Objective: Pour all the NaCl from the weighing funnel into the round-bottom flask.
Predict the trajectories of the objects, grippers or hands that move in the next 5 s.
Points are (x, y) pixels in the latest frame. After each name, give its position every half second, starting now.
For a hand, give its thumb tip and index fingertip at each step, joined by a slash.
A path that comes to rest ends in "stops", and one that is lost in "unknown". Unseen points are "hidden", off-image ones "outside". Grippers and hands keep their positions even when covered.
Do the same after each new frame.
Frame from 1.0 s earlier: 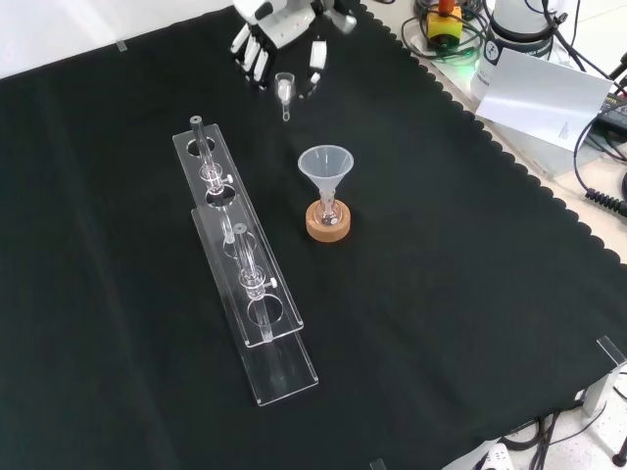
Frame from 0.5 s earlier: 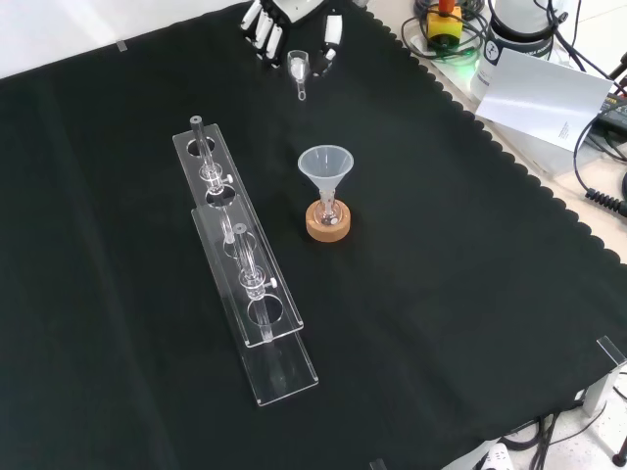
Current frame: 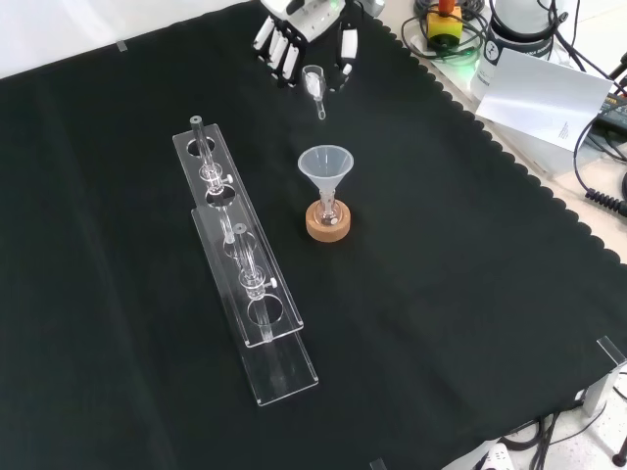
glass weighing funnel: (315, 87) (317, 100) (317, 108) (317, 111) (317, 115) (317, 106) (315, 107) (319, 115) stops
five-fingered robot hand: (331, 89)/(292, 84) (333, 101)/(295, 100) (333, 108)/(296, 109) (332, 112)/(295, 114) (332, 115)/(295, 118) (332, 106)/(294, 107) (329, 107)/(291, 109) (332, 115)/(296, 119) stops

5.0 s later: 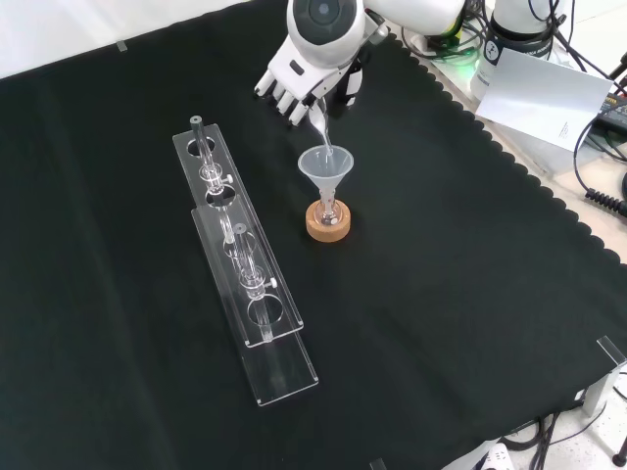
glass weighing funnel: (319, 119) (320, 121) (320, 123) (321, 123) (322, 124) (324, 125) (326, 125) stops
five-fingered robot hand: (333, 115)/(297, 123) (334, 115)/(297, 124) (335, 115)/(298, 125) (335, 115)/(299, 125) (336, 116)/(301, 126) (337, 116)/(302, 127) (339, 116)/(303, 127) (341, 116)/(305, 129) stops

